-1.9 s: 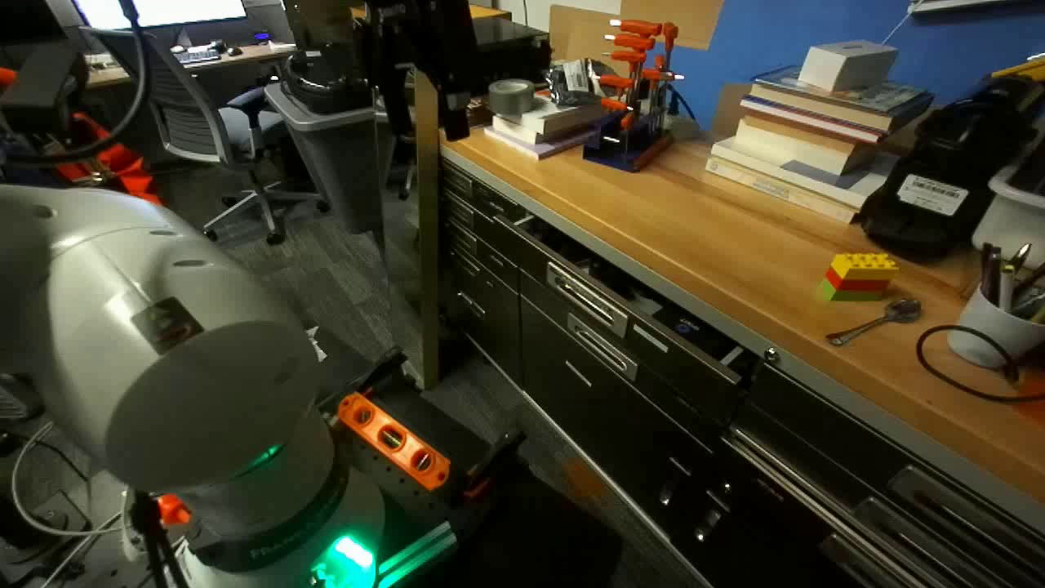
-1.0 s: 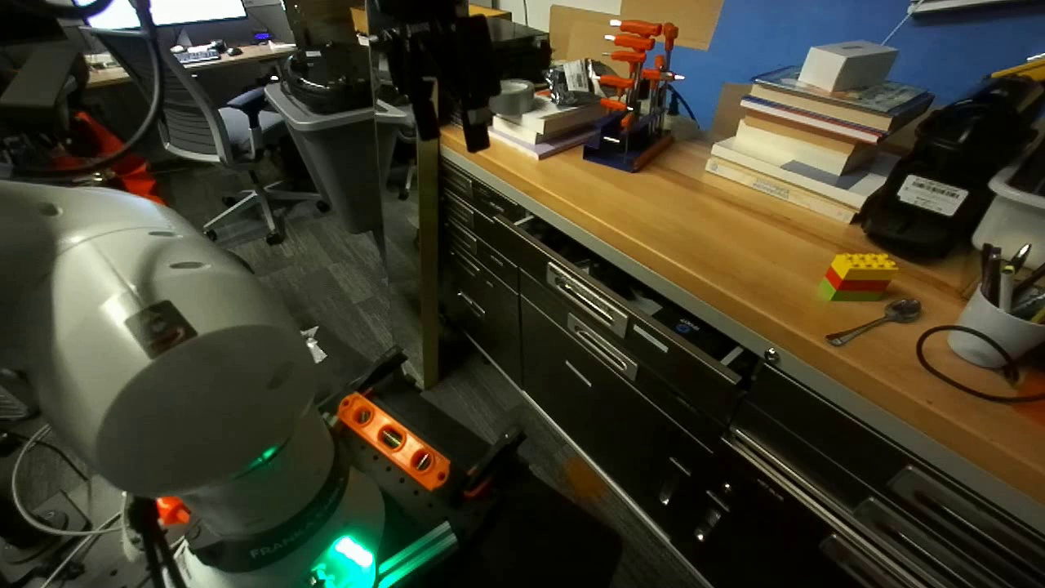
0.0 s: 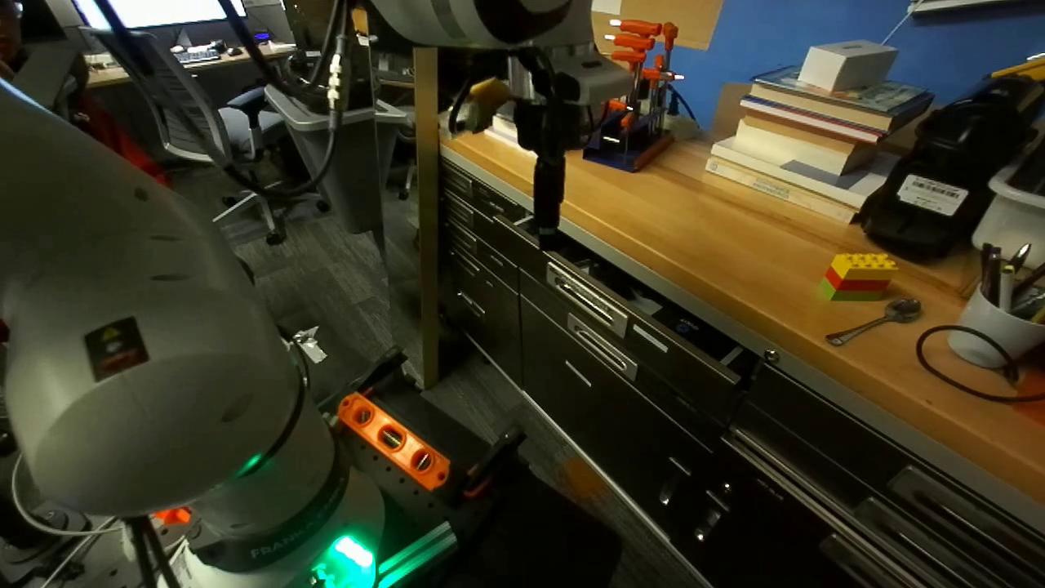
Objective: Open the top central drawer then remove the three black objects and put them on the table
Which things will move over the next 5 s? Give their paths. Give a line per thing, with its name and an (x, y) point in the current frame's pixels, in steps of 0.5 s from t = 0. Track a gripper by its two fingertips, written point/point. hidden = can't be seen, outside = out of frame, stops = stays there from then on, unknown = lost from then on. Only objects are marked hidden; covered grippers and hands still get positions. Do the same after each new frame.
black drawer with silver handle: (621, 317) (621, 317) (621, 317) (621, 317) (620, 317) (615, 322) (604, 333) (593, 344) (581, 352) stops
gripper: (551, 249)/(554, 218) (555, 273)/(578, 240) (570, 296)/(607, 265) (596, 324)/(638, 295) (603, 333)/(645, 307) (597, 349)/(636, 322) (595, 377)/(631, 352) (570, 403)/(607, 382) (568, 384)/(594, 359) (572, 331)/(577, 300) (550, 312)/(541, 277)

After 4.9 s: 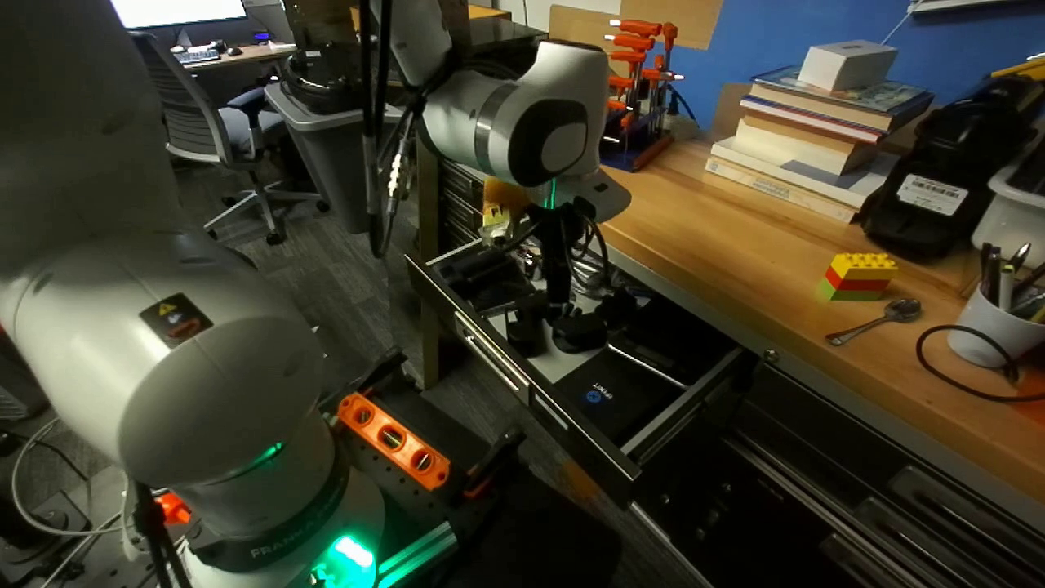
black rounded block: (580, 333) (580, 333) (580, 333) (580, 333) (580, 333) (580, 333) (577, 333) (567, 318) (573, 269) (593, 197) (618, 160)
gripper: (554, 313)/(547, 278) (528, 310)/(509, 274) (552, 333)/(524, 298) (577, 335)/(547, 302) (590, 340)/(559, 309) (588, 344)/(560, 313) (581, 342)/(566, 325) (569, 334)/(555, 317) (567, 273)/(551, 258) (586, 185)/(568, 175) (631, 158)/(613, 149)

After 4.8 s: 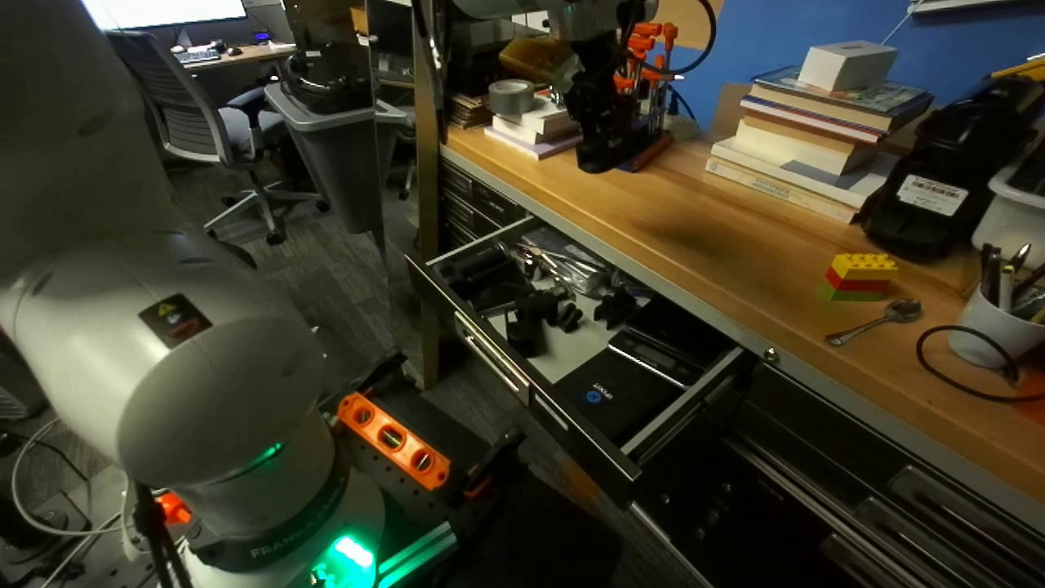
black rounded block: (606, 154) (636, 170) (667, 186) stops
gripper: (613, 156)/(595, 147) (661, 175)/(642, 166) (678, 193)/(660, 184) (692, 192)/(665, 181) (691, 184)/(654, 170) (644, 197)/(607, 181) (618, 256)/(584, 232) (626, 282)/(593, 256) (616, 303)/(585, 275) (605, 309)/(575, 281) (615, 313)/(584, 286)

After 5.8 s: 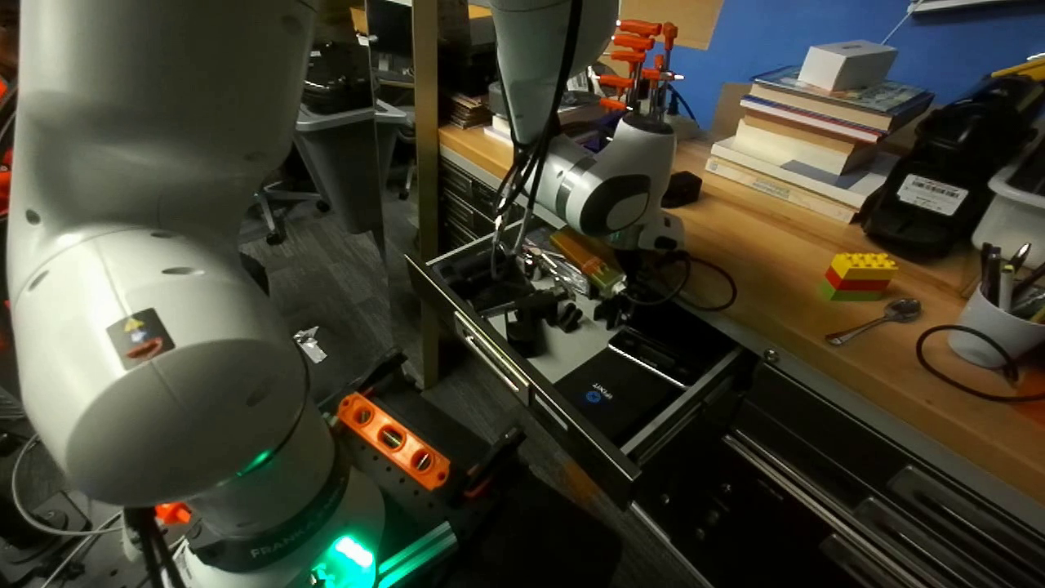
black two-pronged bracket: (616, 309) (603, 299) (591, 289) (601, 272) (654, 241) (707, 210) (739, 221) (758, 252) stops
gripper: (619, 322)/(592, 297) (611, 321)/(598, 309) (595, 320)/(582, 307) (578, 281)/(564, 271) (619, 212)/(605, 204) (696, 203)/(682, 194) (743, 248)/(728, 237) (753, 267)/(739, 255) (757, 271)/(726, 245) (696, 258)/(673, 235) (593, 264)/(580, 237)

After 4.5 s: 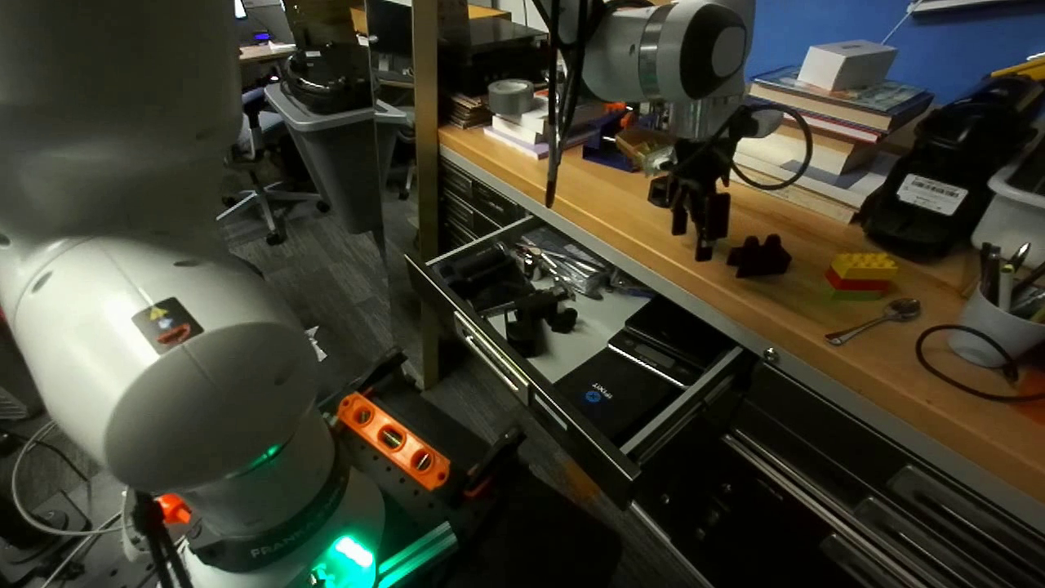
small black knob piece: (563, 320) (563, 320) (563, 320) (563, 320) (563, 320) (563, 320) (564, 321) (571, 317) (590, 291) (609, 239) (633, 204)
gripper: (703, 259)/(679, 236) (598, 262)/(585, 236) (564, 293)/(560, 261) (558, 317)/(560, 283) (553, 331)/(559, 296) (560, 330)/(565, 296) (561, 331)/(564, 309) (563, 328)/(565, 312) (586, 300)/(586, 284) (615, 250)/(612, 236) (618, 190)/(613, 177)

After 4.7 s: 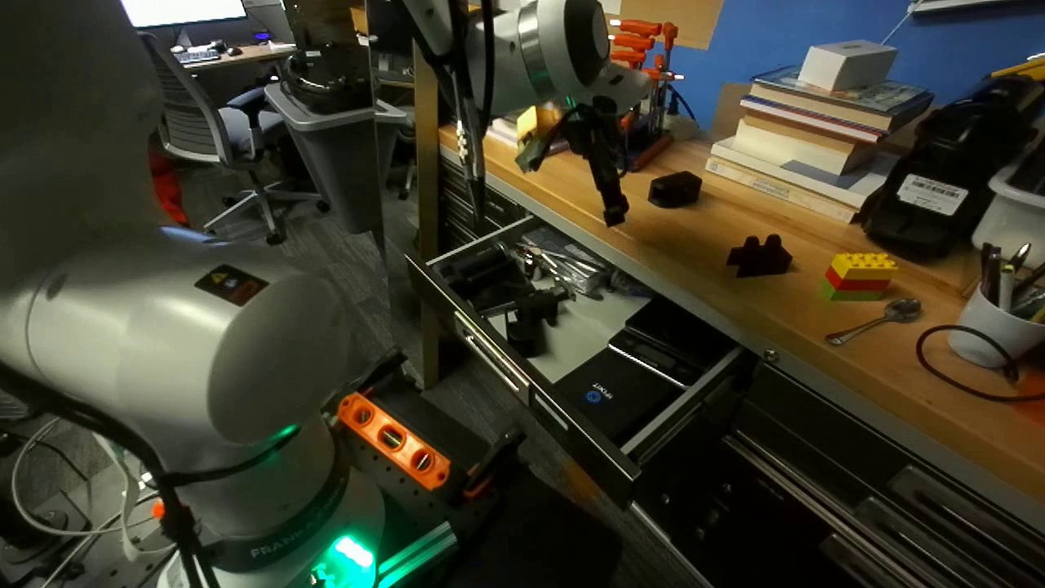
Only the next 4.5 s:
small black knob piece: (616, 212) (649, 197) (683, 189) (718, 223) (736, 220) stops
gripper: (619, 220)/(614, 207) (633, 178)/(628, 165) (686, 204)/(679, 192) (724, 230)/(716, 217) (742, 228)/(735, 216) (741, 200)/(723, 177) (699, 161)/(674, 147) (641, 164)/(600, 153) (641, 174)/(574, 155) (641, 150)/(559, 130)

